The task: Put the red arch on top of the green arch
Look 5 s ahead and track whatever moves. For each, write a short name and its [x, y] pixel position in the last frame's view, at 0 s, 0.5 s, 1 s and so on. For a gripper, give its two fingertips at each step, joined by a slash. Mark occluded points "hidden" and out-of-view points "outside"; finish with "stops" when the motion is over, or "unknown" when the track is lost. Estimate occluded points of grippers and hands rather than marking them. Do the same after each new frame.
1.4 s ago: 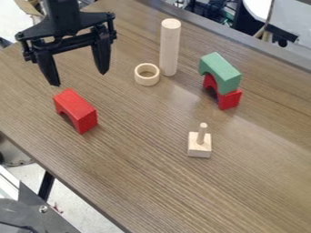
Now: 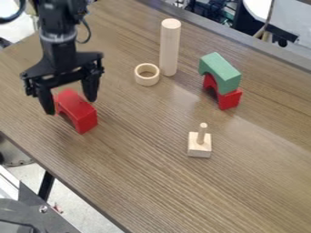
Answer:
red arch block: [75, 110] [69, 114] [66, 83] [97, 38] [153, 36] [191, 35] [221, 41] [236, 43] [244, 44] [237, 41] [230, 37]
black robot gripper: [51, 114]/[92, 101] [55, 128]/[85, 115] [56, 102]/[84, 88] [87, 60]/[115, 43] [141, 58]/[168, 41] [179, 56]/[204, 39] [210, 61]/[235, 44] [226, 62]/[250, 45] [235, 62]/[258, 46] [228, 59]/[251, 43] [221, 55]/[243, 39]

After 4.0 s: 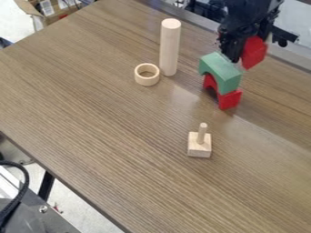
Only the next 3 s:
red arch block: [244, 44] [237, 41] [230, 37] [228, 38] [229, 42] [229, 45] [228, 52]
black robot gripper: [235, 62]/[258, 46] [228, 59]/[251, 43] [221, 55]/[243, 39] [218, 56]/[241, 40] [219, 59]/[242, 43] [220, 63]/[242, 47] [218, 67]/[244, 50]

